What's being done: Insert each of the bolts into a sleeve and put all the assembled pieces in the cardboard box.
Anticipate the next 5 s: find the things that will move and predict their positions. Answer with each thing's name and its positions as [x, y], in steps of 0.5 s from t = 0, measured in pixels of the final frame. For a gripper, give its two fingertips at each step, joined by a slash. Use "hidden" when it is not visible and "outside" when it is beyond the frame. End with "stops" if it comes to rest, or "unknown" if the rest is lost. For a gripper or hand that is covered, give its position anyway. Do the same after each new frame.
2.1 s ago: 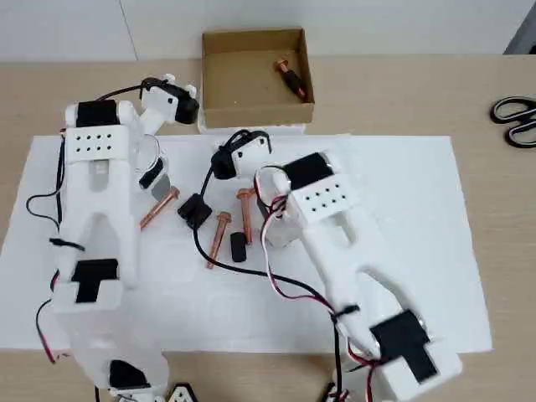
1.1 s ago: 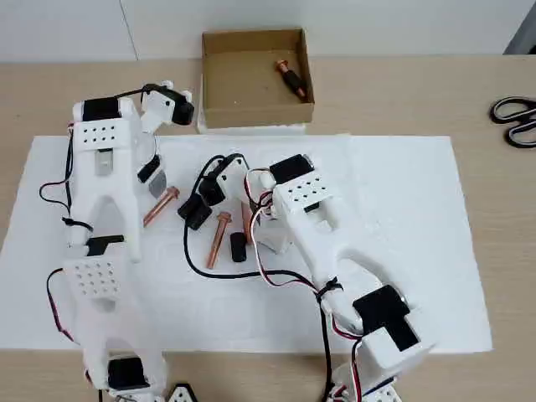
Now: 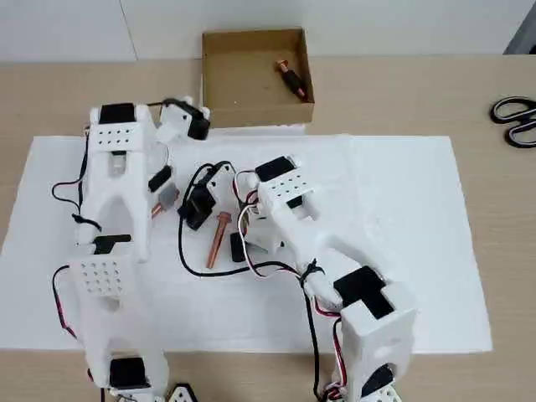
copper bolt: [158, 209] [158, 209] [159, 208] [158, 197] [154, 173] [150, 149] [164, 132] [184, 137] [197, 148] [244, 152] [269, 169]
black sleeve: hidden hidden hidden hidden hidden hidden [313, 182] [299, 181] [282, 184] [272, 189] [277, 188]
left gripper: [153, 193]/[170, 209] [158, 198]/[169, 211] [160, 199]/[169, 208] [157, 189]/[167, 197] [150, 169]/[163, 174] [143, 148]/[159, 150] [156, 133]/[173, 132] [175, 134]/[191, 133] [186, 142]/[202, 141] [231, 148]/[249, 149] [258, 165]/[275, 170]
right gripper: [255, 228]/[277, 246] [259, 221]/[274, 233] [274, 188]/[289, 195] [295, 161]/[312, 163] [300, 170]/[318, 168] [305, 178]/[325, 174] [302, 184]/[323, 177] [288, 183]/[309, 174] [270, 184]/[292, 173] [261, 190]/[282, 176] [266, 189]/[286, 175]

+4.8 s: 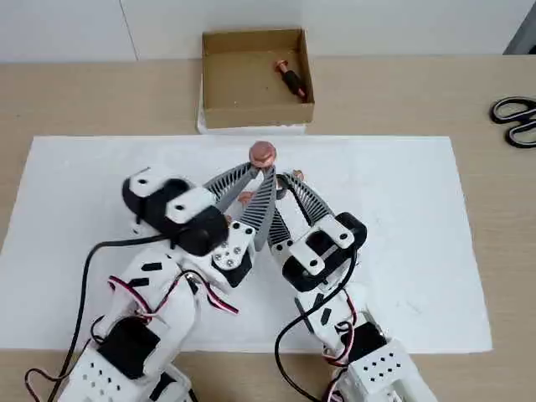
copper bolt: [267, 166] [272, 173] [274, 176] [275, 181] [274, 188] [271, 193] [313, 170] [352, 126] hidden hidden hidden
black sleeve: [277, 188] [277, 189] [276, 189] [274, 191] [272, 193] [270, 194] [313, 172] [350, 128] hidden hidden hidden
left gripper: [255, 162]/[273, 166] [262, 170]/[279, 175] [265, 171]/[281, 178] [266, 175]/[282, 183] [265, 176]/[287, 192] [228, 152]/[266, 171] [152, 134]/[175, 140] [114, 131]/[121, 131] stops
right gripper: [266, 188]/[286, 174] [266, 189]/[286, 177] [265, 190]/[285, 178] [263, 191]/[285, 180] [261, 192]/[284, 180] [258, 193]/[282, 180] [301, 170]/[325, 159] [334, 117]/[356, 110] [306, 68]/[326, 63] [281, 59]/[299, 54] [275, 69]/[294, 61]

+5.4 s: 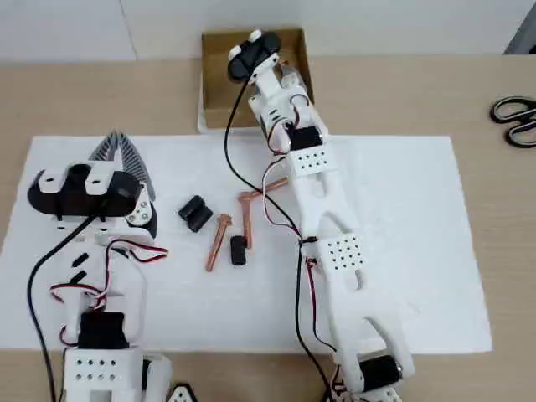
left gripper: [114, 131]/[120, 131] [114, 131]/[120, 131] [114, 131]/[121, 131] [148, 159]/[158, 160] [155, 168]/[166, 168] [154, 169]/[165, 170] [155, 190]/[166, 192] [138, 205]/[149, 205] [124, 219]/[135, 218] stops
right gripper: [271, 77]/[289, 68] [260, 33]/[297, 22] [276, 25]/[348, 6] [375, 5]/[474, 1] [410, 60]/[501, 54] [407, 126]/[480, 116] [331, 153]/[383, 148] [273, 199]/[314, 188] [222, 246]/[257, 229] [220, 257]/[253, 240] [225, 256]/[252, 244]

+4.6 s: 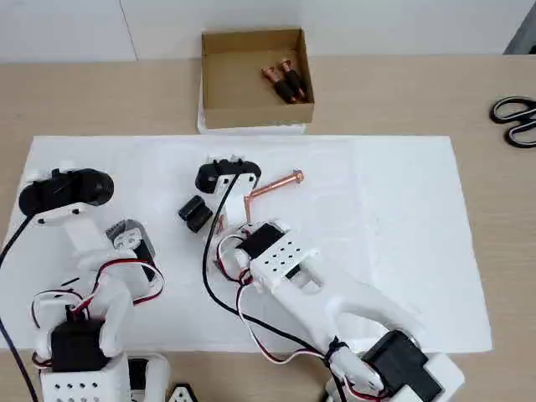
black sleeve: hidden hidden hidden [229, 214] [278, 176] [340, 166] [342, 184] [337, 181] stops
left gripper: [122, 220]/[132, 220] [122, 220]/[132, 220] [122, 220]/[132, 220] [122, 220]/[132, 220] [142, 218]/[155, 218] [174, 210]/[200, 212] [175, 204]/[212, 207] [185, 221]/[219, 225] [212, 232]/[243, 236] [215, 234]/[247, 239] [209, 229]/[240, 234]
right gripper: [222, 257]/[254, 240] [226, 256]/[252, 245] [229, 253]/[248, 247] [223, 231]/[242, 226] [268, 179]/[289, 174] [327, 167]/[351, 163] [330, 184]/[352, 176] [325, 180]/[347, 174] stops

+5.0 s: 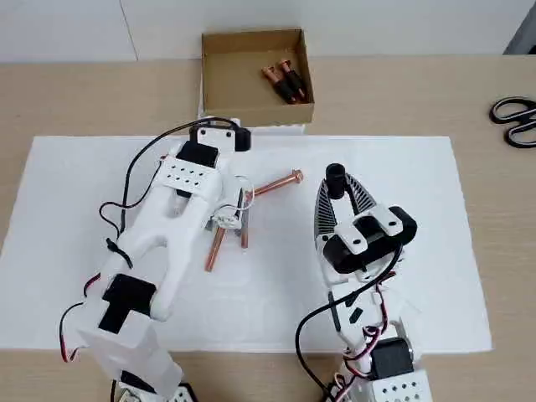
copper bolt: [218, 242] [218, 242] [218, 242] [236, 192] [255, 142] [257, 126] [255, 119] [271, 136] [277, 146] [281, 157] [286, 170]
black sleeve: [336, 181] [336, 181] [336, 181] [313, 189] [290, 196] [294, 194] [304, 190] [309, 185] [297, 188] stops
left gripper: [209, 229]/[240, 234] [199, 231]/[229, 238] [213, 232]/[229, 238] [230, 184]/[248, 188] [248, 135]/[267, 138] [248, 115]/[271, 117] [244, 102]/[271, 103] [260, 120]/[287, 121] [266, 129]/[291, 131] [270, 141]/[294, 144] [275, 154]/[298, 158]
right gripper: [324, 179]/[346, 173] [324, 179]/[346, 173] [324, 179]/[346, 173] [301, 188]/[323, 180] [278, 197]/[299, 186] [283, 196]/[304, 185] [293, 191]/[314, 182] [298, 186]/[319, 177] [286, 190]/[307, 179] stops

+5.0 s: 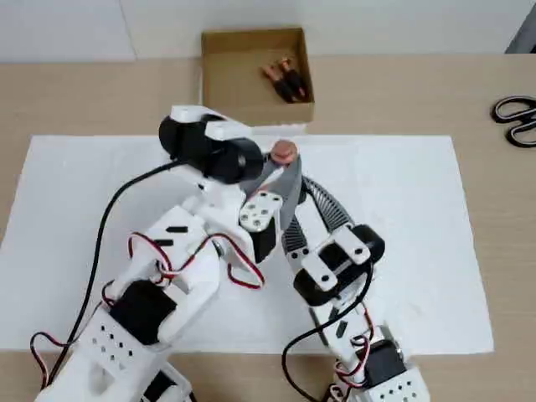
copper bolt: [286, 170] [292, 184] [296, 190] [296, 188] [368, 163] [362, 142] hidden hidden hidden hidden hidden
black sleeve: [296, 190] [294, 192] [294, 193] [296, 190] [367, 169] [361, 147] hidden hidden hidden hidden hidden
left gripper: [275, 154]/[298, 158] [269, 161]/[333, 196] [224, 123]/[298, 152] [126, 115]/[137, 116] [152, 162]/[160, 162] [154, 170]/[161, 171] stops
right gripper: [284, 189]/[305, 177] [282, 192]/[304, 179] [281, 192]/[304, 179] [283, 190]/[306, 177] [353, 162]/[383, 159] [333, 114]/[359, 109] [302, 76]/[324, 68] [281, 76]/[301, 68] [260, 77]/[279, 67] [239, 71]/[262, 55] [219, 60]/[249, 36]

